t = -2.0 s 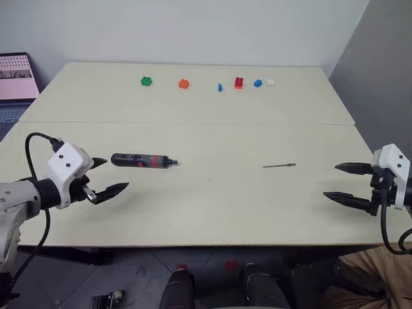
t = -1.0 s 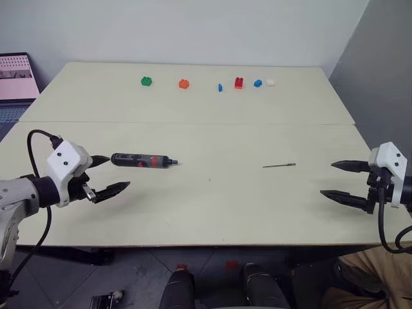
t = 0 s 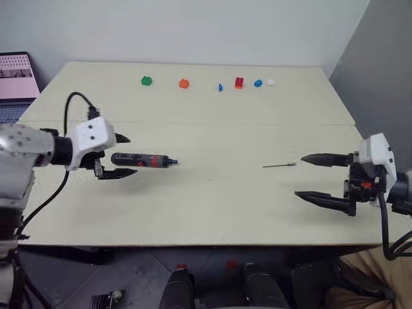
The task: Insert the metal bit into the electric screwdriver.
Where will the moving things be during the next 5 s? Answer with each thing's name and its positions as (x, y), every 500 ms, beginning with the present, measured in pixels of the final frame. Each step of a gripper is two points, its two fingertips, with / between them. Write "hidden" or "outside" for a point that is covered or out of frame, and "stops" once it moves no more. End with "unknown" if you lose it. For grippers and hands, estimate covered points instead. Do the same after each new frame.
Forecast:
black and red electric screwdriver: (144, 160) (144, 160) (144, 160) (144, 160) (144, 160) (144, 160) (144, 158) (173, 145) (221, 127) (217, 134) (214, 140)
left gripper: (131, 141)/(138, 171) (139, 143)/(139, 171) (151, 144)/(148, 170) (162, 146)/(159, 168) (166, 149)/(164, 171) (167, 151)/(165, 170) (165, 154)/(164, 166) (186, 127)/(194, 139) (224, 103)/(232, 112) (218, 111)/(228, 120) (213, 119)/(224, 127)
right gripper: (301, 159)/(294, 192) (289, 161)/(282, 195) (282, 162)/(275, 197) (277, 162)/(271, 196) (275, 161)/(273, 196) (276, 161)/(275, 197) (277, 161)/(277, 196) (288, 162)/(286, 196) (290, 156)/(286, 191) (288, 156)/(284, 190) (287, 155)/(282, 189)

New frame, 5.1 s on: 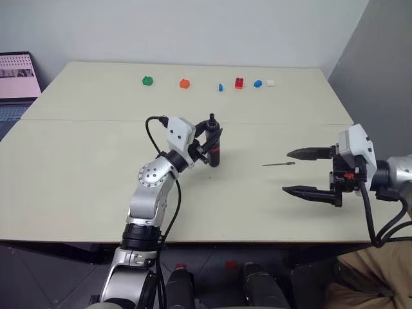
black and red electric screwdriver: (213, 142) (213, 142) (213, 142) (211, 142) (210, 142) (209, 142) (215, 143) (224, 145) (221, 141) stops
thin metal bit: (279, 165) (279, 165) (278, 164) (275, 163) (274, 165) (266, 145) (265, 120) (264, 91) (242, 77) (224, 75) (224, 84)
left gripper: (212, 120)/(223, 129) (213, 121)/(224, 129) (213, 119)/(224, 129) (211, 119)/(222, 128) (210, 120)/(221, 129) (209, 120)/(220, 128) (214, 120)/(226, 128) (223, 121)/(235, 130) (221, 119)/(233, 127) stops
right gripper: (286, 154)/(282, 189) (286, 147)/(285, 174) (280, 154)/(280, 175) (277, 157)/(277, 171) (276, 162)/(276, 166) (266, 144)/(266, 147) (264, 122)/(264, 124) (262, 96)/(261, 100) (240, 83)/(238, 86) (223, 80)/(221, 83) (223, 88)/(222, 91)

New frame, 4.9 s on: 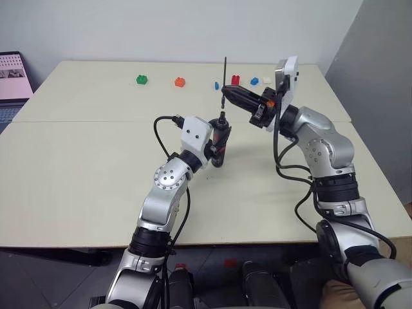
right gripper: (223, 88)/(221, 90) (223, 89)/(222, 92) (224, 92)/(222, 95) (221, 92)/(220, 95) (221, 92)/(219, 95) (222, 93)/(220, 96) (222, 94)/(220, 97) (221, 91)/(220, 93) (221, 93)/(219, 95) (220, 94)/(218, 97) (220, 96)/(218, 99)

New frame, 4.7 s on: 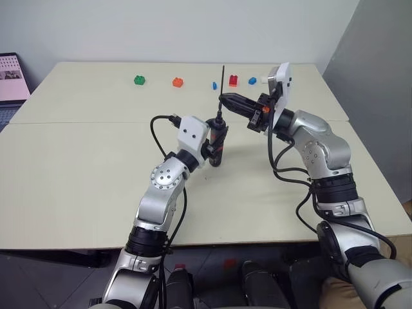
black and red electric screwdriver: (217, 141) (217, 141) (217, 141) (217, 141) (217, 141) (217, 141) (217, 141) (210, 133) (202, 123) (198, 130) (208, 143)
thin metal bit: (221, 90) (222, 91) (222, 92) (222, 93) (222, 94) (222, 93) (221, 93) (225, 90) (229, 87) (241, 110) (251, 141)
left gripper: (216, 118)/(229, 126) (216, 119)/(228, 126) (216, 119)/(228, 127) (216, 119)/(228, 127) (216, 119)/(228, 127) (216, 119)/(228, 127) (216, 119)/(228, 127) (213, 113)/(224, 123) (210, 106)/(219, 117) (213, 120)/(220, 131) (224, 138)/(226, 152)
right gripper: (220, 95)/(218, 98) (220, 97)/(218, 100) (221, 99)/(219, 102) (221, 100)/(219, 104) (221, 100)/(219, 104) (220, 104)/(218, 109) (219, 109)/(216, 116) (238, 111)/(231, 125) (262, 114)/(253, 133) (280, 124)/(272, 149) (287, 139)/(279, 165)

